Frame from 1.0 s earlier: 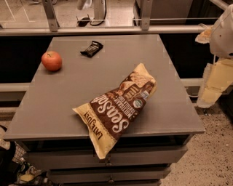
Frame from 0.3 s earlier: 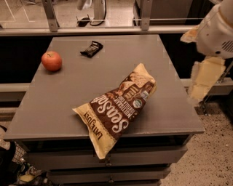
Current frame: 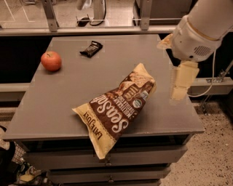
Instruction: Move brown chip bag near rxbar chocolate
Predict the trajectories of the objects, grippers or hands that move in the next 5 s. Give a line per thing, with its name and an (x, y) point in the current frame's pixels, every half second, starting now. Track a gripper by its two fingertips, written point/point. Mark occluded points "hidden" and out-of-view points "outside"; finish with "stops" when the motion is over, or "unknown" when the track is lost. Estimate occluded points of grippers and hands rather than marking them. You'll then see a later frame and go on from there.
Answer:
brown chip bag: (116, 108) (116, 108) (116, 109) (114, 110) (112, 110) (113, 108) (120, 102) (128, 94) (141, 79) (154, 58) (162, 44)
robot gripper with yellow fingers: (175, 103)/(158, 46) (163, 111)/(143, 55) (153, 120)/(133, 67) (145, 125)/(130, 82) (137, 119)/(132, 101) (137, 116)/(133, 102) (142, 111)/(139, 99) (149, 104)/(145, 92) (160, 89)/(157, 78) (171, 66)/(167, 57) (175, 53)/(172, 45)

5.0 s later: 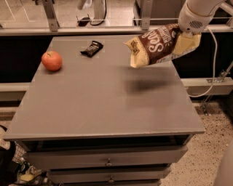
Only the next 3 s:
brown chip bag: (162, 44) (158, 39) (153, 35) (146, 36) (131, 36) (126, 36) (125, 37)
robot gripper with yellow fingers: (175, 53)/(172, 45) (172, 47)/(169, 39) (166, 44)/(162, 36) (158, 44)/(155, 36) (142, 44)/(141, 36) (138, 43)/(136, 36) (137, 44)/(135, 37)

